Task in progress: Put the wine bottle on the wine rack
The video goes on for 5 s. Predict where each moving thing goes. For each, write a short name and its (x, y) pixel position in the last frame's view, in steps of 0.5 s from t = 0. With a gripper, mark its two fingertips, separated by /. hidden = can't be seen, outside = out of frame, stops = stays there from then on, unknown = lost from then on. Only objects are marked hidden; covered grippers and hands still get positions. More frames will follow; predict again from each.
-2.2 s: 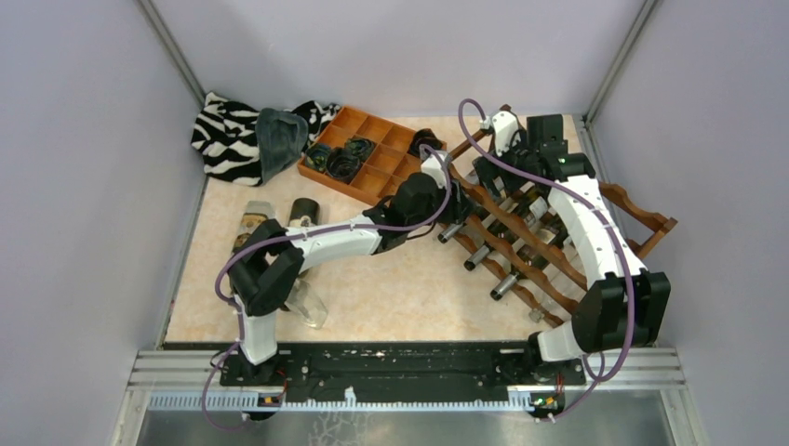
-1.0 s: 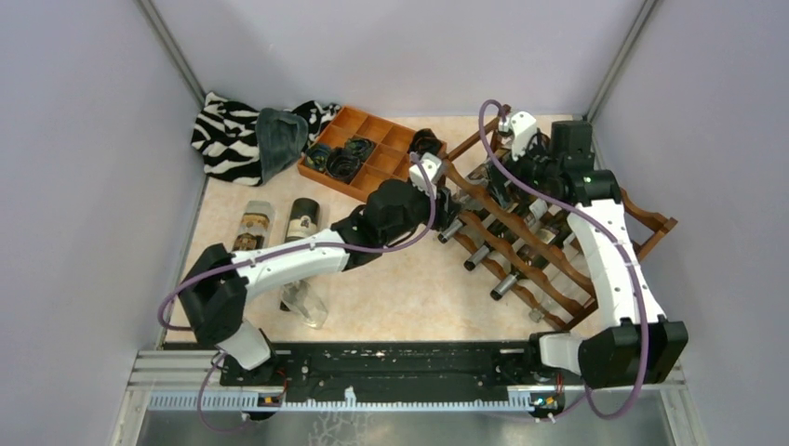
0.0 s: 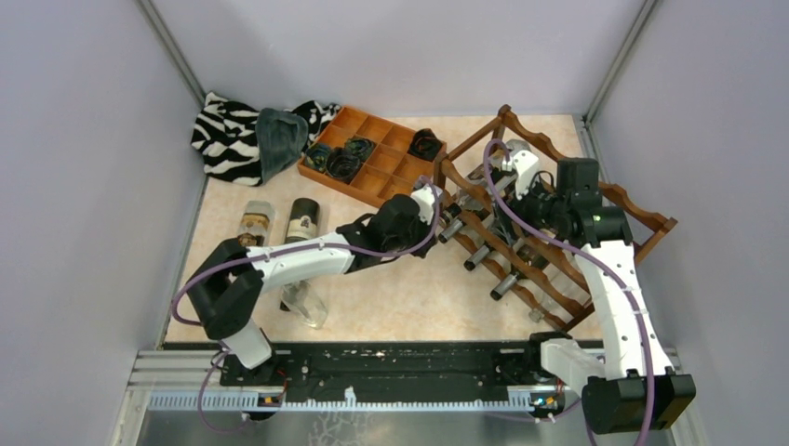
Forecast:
clear empty glass bottle: (304, 299) (304, 299) (304, 299) (304, 299) (304, 299) (304, 299) (304, 299) (305, 300) (308, 301) (325, 301) (382, 296)
robot's left gripper: (432, 238)/(435, 240) (444, 225)/(447, 227) (441, 225)/(451, 231) (431, 221)/(449, 240) (388, 203)/(411, 228) (314, 229)/(341, 239) (280, 268)/(318, 274) (284, 291)/(312, 296) (289, 281)/(311, 285) (306, 280)/(318, 284) (379, 264)/(386, 270)
robot's right gripper: (491, 228)/(513, 208) (496, 223)/(506, 214) (488, 231)/(508, 212) (487, 230)/(513, 202) (481, 237)/(502, 199) (472, 248)/(484, 212) (467, 252)/(478, 215) (467, 250)/(478, 214) (466, 251)/(478, 215) (465, 253)/(476, 217) (448, 282)/(449, 246)

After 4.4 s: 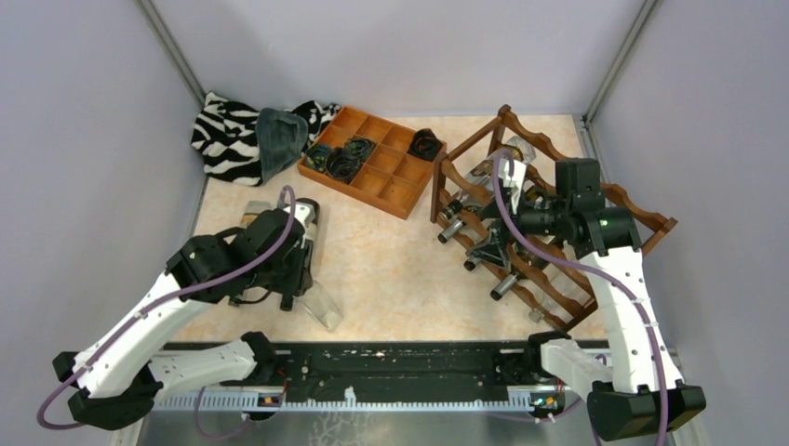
clear empty glass bottle: (317, 302) (374, 297) (432, 292) (430, 283) (427, 273) (432, 283) (437, 290) (440, 285) (436, 286) stops
robot's left gripper: (298, 280)/(310, 283) (371, 265)/(378, 271) (392, 264)/(397, 270) (388, 252)/(392, 258) (383, 255)/(389, 264) (370, 259)/(380, 275) (377, 283)/(381, 284) (396, 304)/(397, 304) (403, 301)/(405, 300) stops
robot's right gripper: (466, 252)/(477, 216) (452, 275)/(455, 238) (432, 287)/(431, 252) (432, 304)/(429, 271) (436, 299)/(434, 278) (450, 304)/(446, 282) (464, 302)/(455, 278) (460, 291)/(451, 267) stops

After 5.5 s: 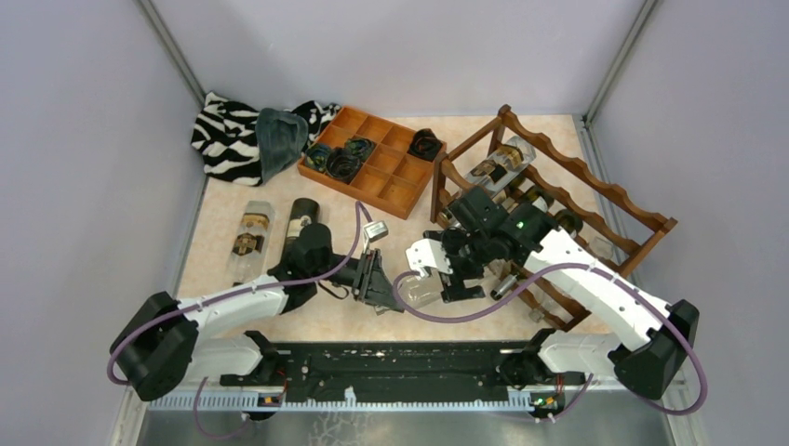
clear empty glass bottle: (430, 286) (430, 285) (434, 277) (442, 265) (453, 254) (466, 243) (479, 234) (489, 227) (497, 222) stops
robot's left gripper: (404, 309)/(404, 307) (403, 310)/(404, 308) (410, 300)/(410, 298) (417, 292)/(419, 291) (425, 282)/(428, 282) (438, 269)/(442, 269) (454, 260)/(459, 261) (468, 248)/(474, 250) (477, 239)/(484, 242) stops
robot's right gripper: (452, 297)/(440, 259) (446, 289)/(431, 246) (459, 241)/(463, 196) (462, 233)/(470, 188) (465, 233)/(474, 188) (466, 236)/(476, 190) stops

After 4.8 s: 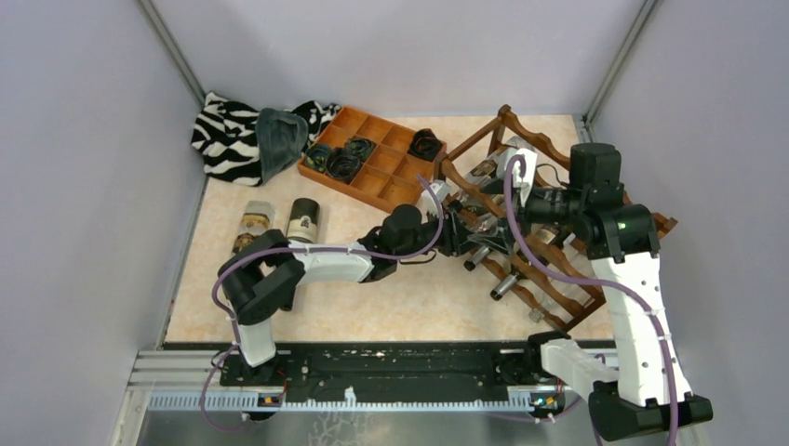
clear empty glass bottle: (499, 221) (501, 221) (502, 221) (505, 219) (509, 216) (515, 211) (519, 209) stops
robot's left gripper: (478, 237)/(485, 240) (480, 238)/(488, 240) (483, 234)/(491, 237) (489, 231)/(497, 233) (496, 226)/(504, 228) (503, 223)/(513, 226) (501, 221)/(511, 226) (500, 221)/(510, 226) (497, 224)/(507, 229) stops

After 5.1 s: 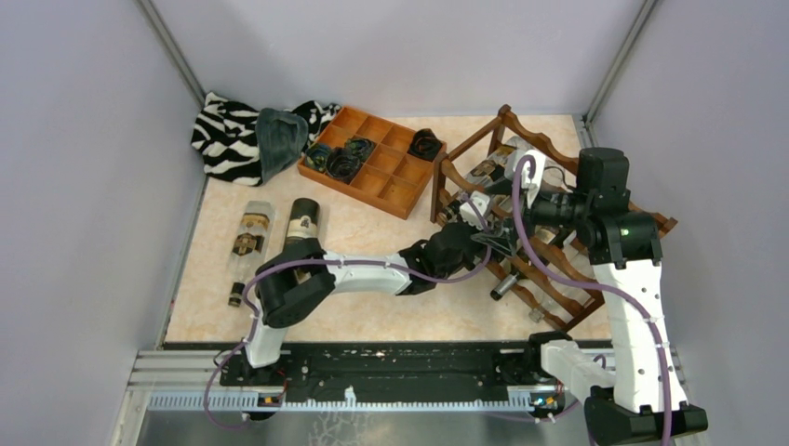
clear empty glass bottle: (524, 206) (524, 206) (524, 206) (524, 206) (524, 206) (524, 206) (522, 206) (514, 192) stops
wooden wine rack: (546, 222) (546, 222) (546, 222) (546, 222) (546, 222) (546, 222) (544, 222) (533, 208) (529, 202) stops
clear bottle with gold label: (493, 171) (493, 171) (493, 171) (493, 171) (493, 171) (493, 171) (492, 170) (487, 156) (485, 150) stops
robot's left gripper: (491, 223)/(513, 235) (485, 220)/(510, 232) (473, 231)/(496, 246) (418, 243)/(444, 266) (377, 247)/(406, 267) (370, 249)/(399, 267) (365, 248)/(395, 265) (361, 246)/(392, 263) (343, 225)/(374, 234) (286, 229)/(320, 227) (284, 241)/(317, 240)
robot's right gripper: (472, 234)/(485, 191) (472, 235)/(484, 191) (472, 245)/(481, 200) (489, 225)/(516, 189) (504, 224)/(530, 204) (507, 226)/(515, 218) (503, 225)/(507, 221) (490, 207)/(495, 203) (470, 191)/(494, 172) (471, 204)/(494, 168) (461, 225)/(476, 189)

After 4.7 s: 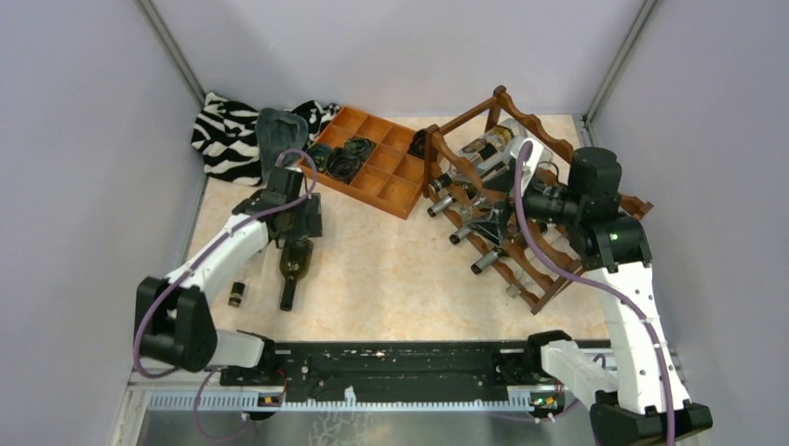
dark green wine bottle: (298, 248) (298, 248) (317, 246) (345, 247) (381, 251) (404, 246) (422, 239) (431, 233) (436, 228) (442, 222) (446, 217)
robot's left gripper: (281, 234)/(315, 232) (286, 246)/(317, 245) (300, 245)/(327, 245) (346, 253)/(360, 249) (390, 246)/(400, 255) (412, 237)/(426, 247) (431, 229)/(448, 240) (431, 224)/(449, 237) (410, 248)/(419, 264) (434, 263)/(436, 272) (442, 261)/(444, 267)
robot's right gripper: (464, 221)/(482, 185) (459, 226)/(473, 189) (456, 233)/(467, 197) (451, 234)/(455, 206) (441, 215)/(447, 199) (415, 204)/(430, 196) (407, 206)/(423, 201) (415, 198)/(427, 198) (432, 180)/(439, 184) (436, 177)/(441, 184) (440, 171)/(445, 178)

